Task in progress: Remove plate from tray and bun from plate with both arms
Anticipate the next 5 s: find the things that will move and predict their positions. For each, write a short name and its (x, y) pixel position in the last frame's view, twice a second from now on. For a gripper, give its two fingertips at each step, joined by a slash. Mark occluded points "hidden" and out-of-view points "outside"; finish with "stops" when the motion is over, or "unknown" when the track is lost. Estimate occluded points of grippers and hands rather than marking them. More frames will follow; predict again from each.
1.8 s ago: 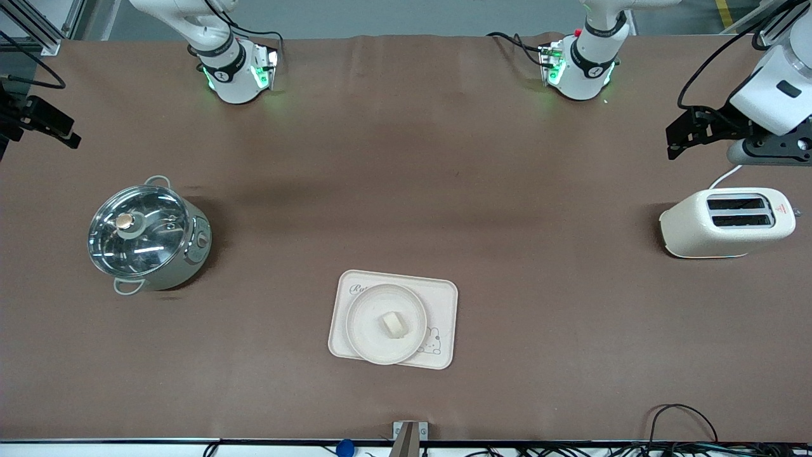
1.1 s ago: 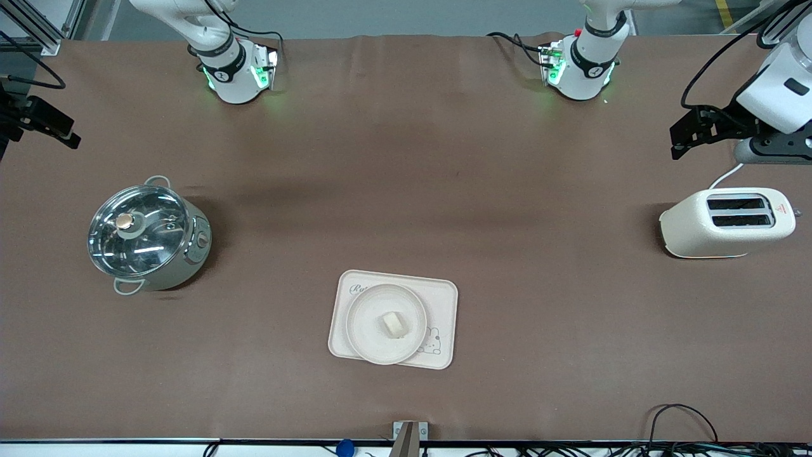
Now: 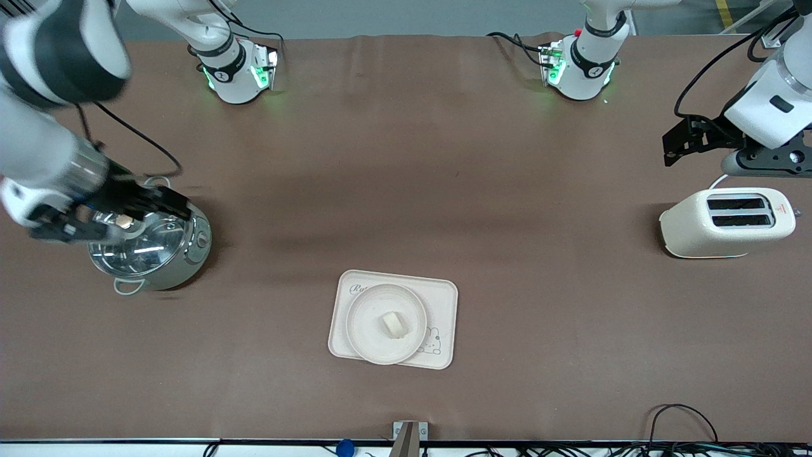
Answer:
round cream plate: (387, 324) (387, 324) (387, 324) (387, 324) (388, 317) (390, 295) (392, 272) (392, 230) (400, 218) stops
small white bun: (395, 325) (395, 325) (395, 325) (395, 325) (394, 321) (393, 306) (392, 292) (392, 252) (400, 239) stops
robot's left gripper: (668, 162)/(726, 164) (669, 167)/(726, 169) (672, 169)/(729, 169) (671, 170)/(728, 171) (669, 173)/(725, 174) (668, 176)/(723, 177) (669, 176)/(725, 177) (665, 176)/(721, 175) (652, 176)/(707, 175) (584, 200)/(634, 194) (489, 224)/(531, 213)
robot's right gripper: (147, 217)/(190, 217) (268, 274)/(304, 278) (300, 305)/(330, 316) (335, 315)/(360, 323) (349, 320)/(356, 322) (352, 323)/(353, 323) (365, 283)/(366, 283) (353, 229)/(355, 229) (358, 218)/(364, 218) (328, 217)/(357, 217) (302, 235)/(336, 236)

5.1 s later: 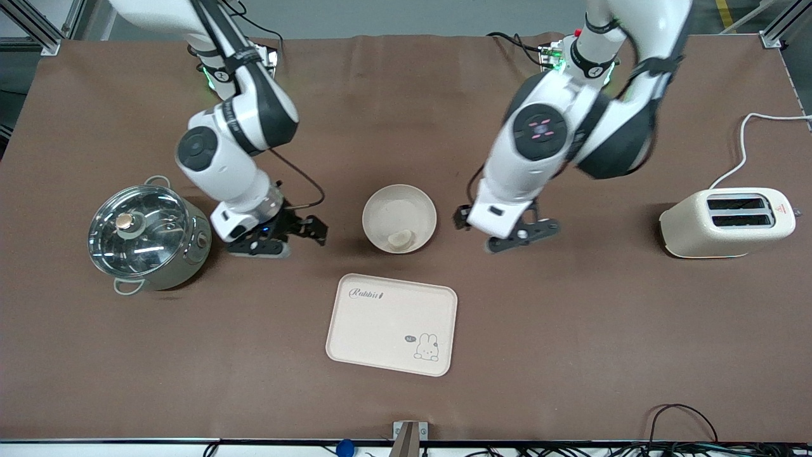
small white bun: (400, 239) (400, 239) hidden hidden hidden hidden (420, 263) hidden hidden hidden (572, 282)
robot's left gripper: (466, 227)/(506, 214) (415, 236)/(445, 215) (394, 248)/(419, 228) (389, 246)/(412, 228) (392, 244)/(410, 232) (391, 245)/(405, 235) (431, 273)/(446, 260) (526, 296)/(539, 280) (558, 291)/(570, 274) (563, 294)/(581, 269) (598, 290)/(627, 263)
robot's right gripper: (286, 242)/(321, 243) (208, 223)/(247, 226) (85, 129)/(133, 128) (47, 103)/(94, 99) (34, 98)/(79, 98) (40, 107)/(86, 106) (38, 112)/(87, 113) (26, 142)/(78, 143) outside/(52, 157) (4, 158)/(56, 161) (10, 158)/(63, 161)

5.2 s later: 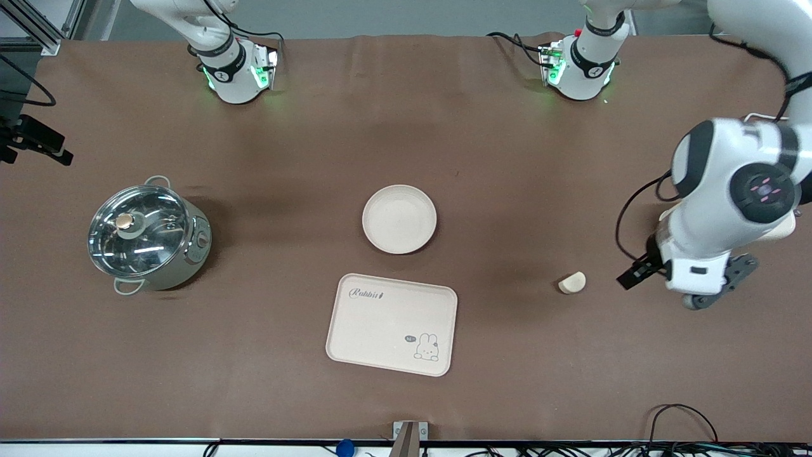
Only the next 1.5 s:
robot's left gripper: (625, 281)/(658, 255) (666, 222)/(715, 206) (671, 166)/(727, 166) (664, 142)/(720, 145)
robot's right gripper: (16, 159)/(68, 161) (23, 140)/(75, 141) stops

